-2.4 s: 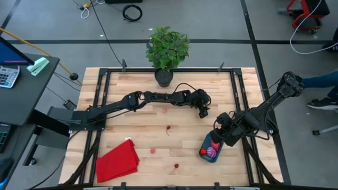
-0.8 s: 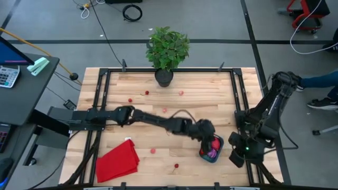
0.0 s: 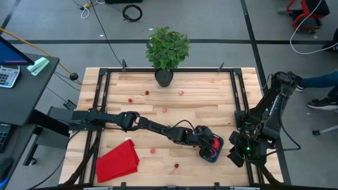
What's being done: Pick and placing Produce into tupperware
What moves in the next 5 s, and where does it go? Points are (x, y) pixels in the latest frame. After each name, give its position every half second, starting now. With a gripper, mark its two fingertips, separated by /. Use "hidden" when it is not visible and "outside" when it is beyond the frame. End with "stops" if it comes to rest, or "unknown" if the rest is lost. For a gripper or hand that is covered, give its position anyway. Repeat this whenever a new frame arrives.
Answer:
robot's left gripper: (214, 141)/(214, 141) (214, 141)/(216, 144) (200, 113)/(202, 116) (164, 89)/(166, 92) (149, 79)/(150, 82) (135, 67)/(136, 68) (132, 63)/(132, 64) stops
robot's right gripper: (228, 157)/(230, 152) (226, 155)/(228, 151) (215, 144)/(218, 140) (193, 116)/(197, 112) (180, 99)/(184, 97) (180, 94)/(185, 92) (178, 94)/(183, 93) (180, 94)/(182, 94) (188, 114)/(189, 114) (211, 140)/(213, 139) (210, 141)/(212, 138)

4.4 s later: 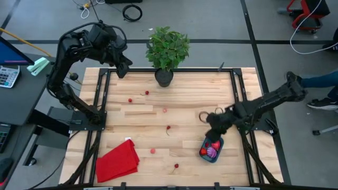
robot's right gripper: (211, 138)/(212, 136) (211, 142)/(213, 139) (199, 139)/(202, 135) (184, 148)/(183, 142) (174, 165)/(170, 158) (174, 170)/(171, 164) (178, 171)/(175, 164) (179, 168)/(176, 161) (175, 165)/(174, 162) (184, 152)/(184, 150) (205, 149)/(206, 147)

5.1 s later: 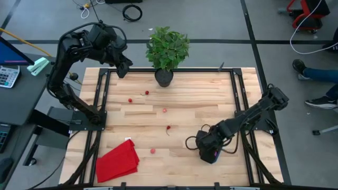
robot's left gripper: (132, 63)/(133, 64) (132, 63)/(133, 64) (131, 62)/(133, 65) (136, 80)/(137, 82) (120, 91)/(122, 93) (125, 100)/(128, 101) (126, 99)/(132, 100) (128, 100)/(134, 101) (130, 101)/(134, 101) (135, 104)/(138, 104) (157, 107)/(159, 108)
robot's right gripper: (207, 150)/(208, 148) (208, 146)/(209, 143) (206, 146)/(209, 141) (198, 140)/(199, 135) (195, 136)/(196, 130) (187, 132)/(188, 127) (184, 131)/(185, 126) (184, 131)/(185, 126) (184, 131)/(185, 125) (187, 135)/(188, 130) (209, 144)/(211, 139)

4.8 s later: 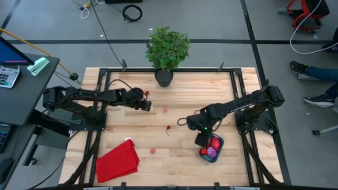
blue tupperware container: (211, 147) (211, 147) (211, 147) (204, 144) (191, 135) (189, 133) stops
dark red cherry: hidden hidden (206, 144) (199, 141) hidden hidden hidden hidden hidden (183, 130) (183, 130)
small pink fruit: (208, 141) (208, 141) (208, 140) (203, 137) hidden hidden hidden hidden hidden (187, 123) (187, 123)
red cherry with stem: (208, 146) (208, 146) (207, 146) (201, 142) hidden hidden hidden hidden hidden (185, 130) (185, 130)
red strawberry: (203, 151) (203, 151) (203, 151) (196, 148) (183, 140) hidden hidden hidden (180, 138) stops
purple striped onion: (211, 152) (211, 152) (211, 152) (205, 149) (192, 140) (190, 138) stops
large pinkish-red fruit: (215, 143) (215, 143) (215, 143) (209, 140) (196, 131) (194, 129) stops
robot's left gripper: (147, 105)/(150, 106) (166, 114)/(168, 115) (186, 122)/(189, 124) (194, 123)/(197, 125) (192, 122)/(194, 124) (181, 124)/(184, 126) (184, 130)/(187, 132) (183, 129)/(186, 132) (183, 128)/(187, 132) (182, 112)/(185, 115) (147, 95)/(150, 98)
robot's right gripper: (202, 140)/(204, 135) (218, 153)/(220, 147) (225, 159)/(228, 153) (214, 153)/(217, 148) (198, 142)/(201, 138) (200, 146)/(202, 142) (202, 148)/(205, 144) (202, 148)/(205, 144) (202, 148)/(205, 144) (202, 147)/(205, 143) (201, 145)/(204, 141)

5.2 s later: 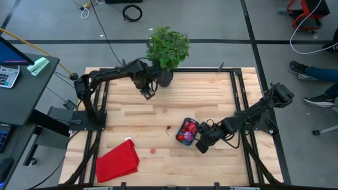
robot's left gripper: (142, 89)/(144, 92) (147, 88)/(149, 91) (143, 94)/(146, 96) (148, 90)/(150, 92) (148, 92)/(150, 94) (144, 93)/(147, 96) (141, 94)/(145, 98) (142, 94)/(145, 97) (143, 95)/(145, 97) (150, 107)/(151, 108) (177, 119)/(177, 121)
robot's right gripper: (199, 143)/(203, 140) (197, 140)/(201, 136) (196, 139)/(200, 136) (196, 139)/(200, 136) (196, 139)/(200, 136) (196, 139)/(200, 136) (196, 139)/(200, 136) (196, 139)/(200, 136) (195, 136)/(199, 134) stops

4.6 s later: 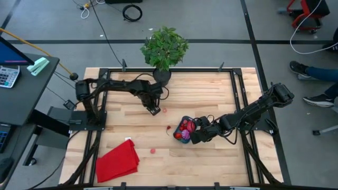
robot's left gripper: (152, 108)/(153, 110) (181, 124)/(181, 126) (185, 134)/(185, 136) (183, 134)/(184, 138) (185, 133)/(186, 138) (166, 124)/(166, 128) (164, 104)/(166, 106) (166, 108)/(167, 113) (166, 109)/(168, 114) (164, 108)/(167, 115) (163, 110)/(166, 116)

